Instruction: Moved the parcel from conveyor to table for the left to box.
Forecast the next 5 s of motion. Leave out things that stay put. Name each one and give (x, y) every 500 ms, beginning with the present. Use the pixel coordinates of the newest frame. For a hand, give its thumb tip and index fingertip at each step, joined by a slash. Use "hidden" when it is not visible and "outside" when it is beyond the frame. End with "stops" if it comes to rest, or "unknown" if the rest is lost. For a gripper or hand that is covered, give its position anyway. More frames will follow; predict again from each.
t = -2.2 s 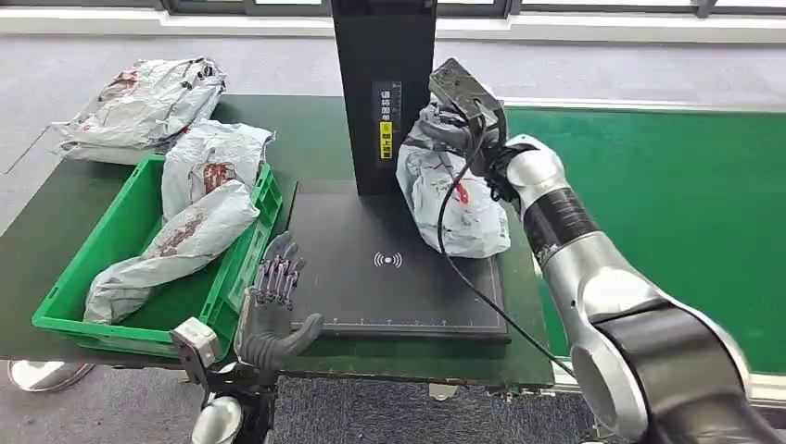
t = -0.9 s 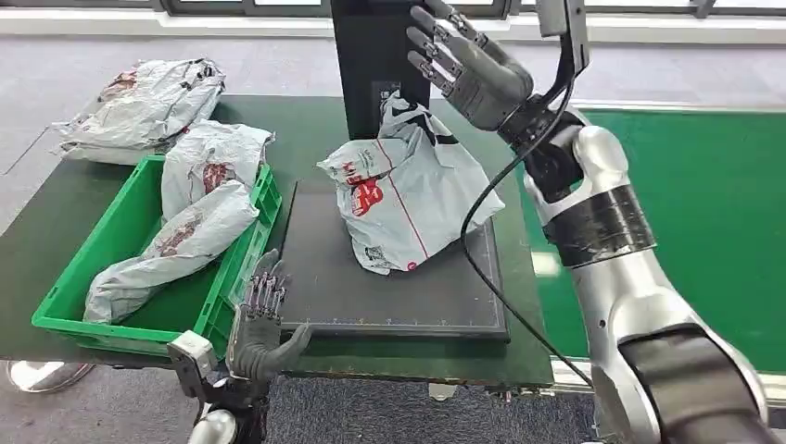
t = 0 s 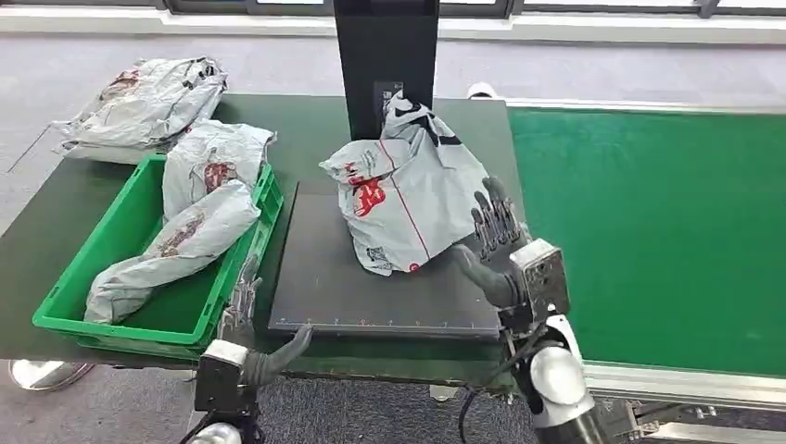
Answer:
left robot hand: (307, 329)/(257, 266) (373, 287)/(354, 209) (427, 270)/(432, 196) (424, 243)/(442, 172) (418, 240)/(432, 199) (409, 246)/(419, 218) (397, 257)/(404, 233) (386, 268)/(389, 247) (379, 264)/(383, 237) (386, 242)/(400, 172) (400, 238)/(414, 170)
right robot hand: (458, 249)/(475, 211) (438, 285)/(456, 233) (426, 288)/(445, 235) (436, 277)/(459, 227) (437, 282)/(461, 228) (458, 274)/(494, 224) (492, 259)/(547, 218) (526, 245)/(600, 212) (571, 243)/(663, 211) (576, 250)/(668, 221) (572, 249)/(664, 220)

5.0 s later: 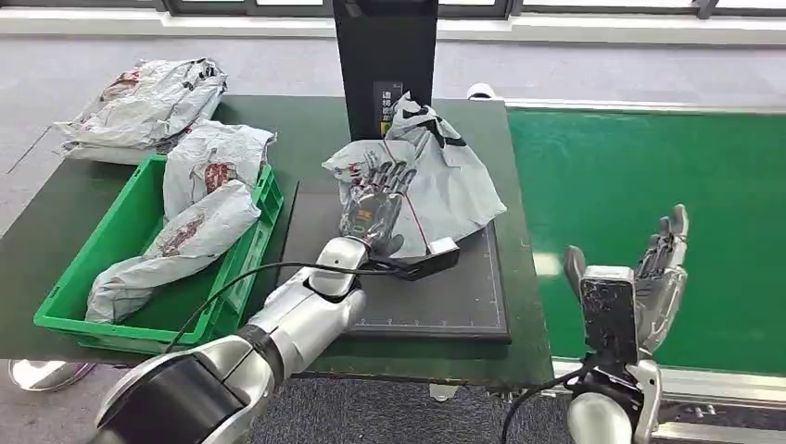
white plastic parcel with red and black print: (414, 185) (412, 200) (410, 215) (410, 213) (414, 211) (414, 210) (415, 210) (418, 216) (422, 224) (378, 186) (334, 148)
left robot hand: (400, 238)/(414, 170) (400, 253)/(410, 209) (400, 267)/(407, 247) (395, 267)/(404, 248) (330, 194)/(329, 161) (357, 205)/(355, 165) (383, 216)/(382, 168) (397, 238)/(396, 201) (408, 264)/(407, 240) (356, 195)/(352, 163) (305, 126)/(297, 86)
right robot hand: (572, 249)/(664, 220) (564, 250)/(651, 218) (555, 250)/(637, 216) (542, 248)/(618, 209) (539, 250)/(612, 211) (532, 238)/(605, 196) (526, 226)/(599, 182) (523, 232)/(594, 191) (522, 244)/(589, 206) (535, 251)/(607, 216) (548, 259)/(624, 227)

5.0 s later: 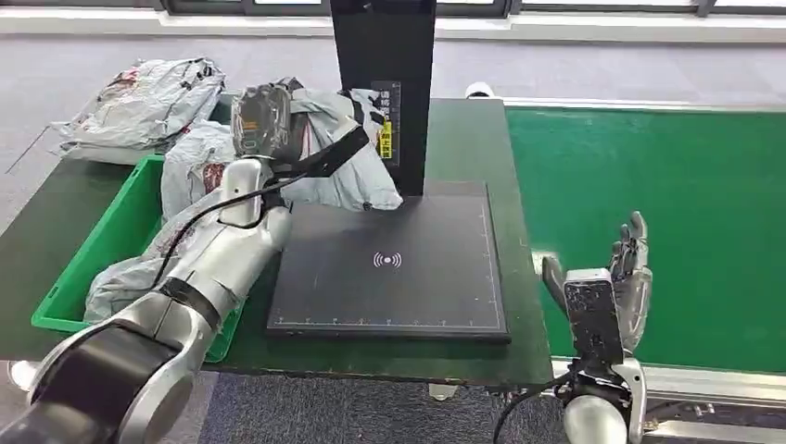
white plastic parcel with red and black print: (334, 148) (100, 91) (70, 156) (131, 163) (158, 174) (156, 204) (125, 215) (127, 224) (142, 231) (149, 236) (154, 239)
left robot hand: (305, 126)/(297, 86) (89, 60)/(77, 20) (20, 126)/(8, 92) (42, 139)/(1, 61) (71, 137)/(49, 67) (68, 145)/(40, 86) (53, 159)/(28, 134) (70, 184)/(63, 157) (117, 180)/(104, 130) (168, 152)/(130, 85) (199, 135)/(146, 58)
right robot hand: (548, 259)/(624, 227) (562, 288)/(634, 264) (588, 314)/(664, 291) (599, 330)/(676, 306) (604, 332)/(682, 311) (605, 324)/(681, 303) (590, 310)/(661, 287) (582, 309)/(649, 283) (582, 314)/(649, 287) stops

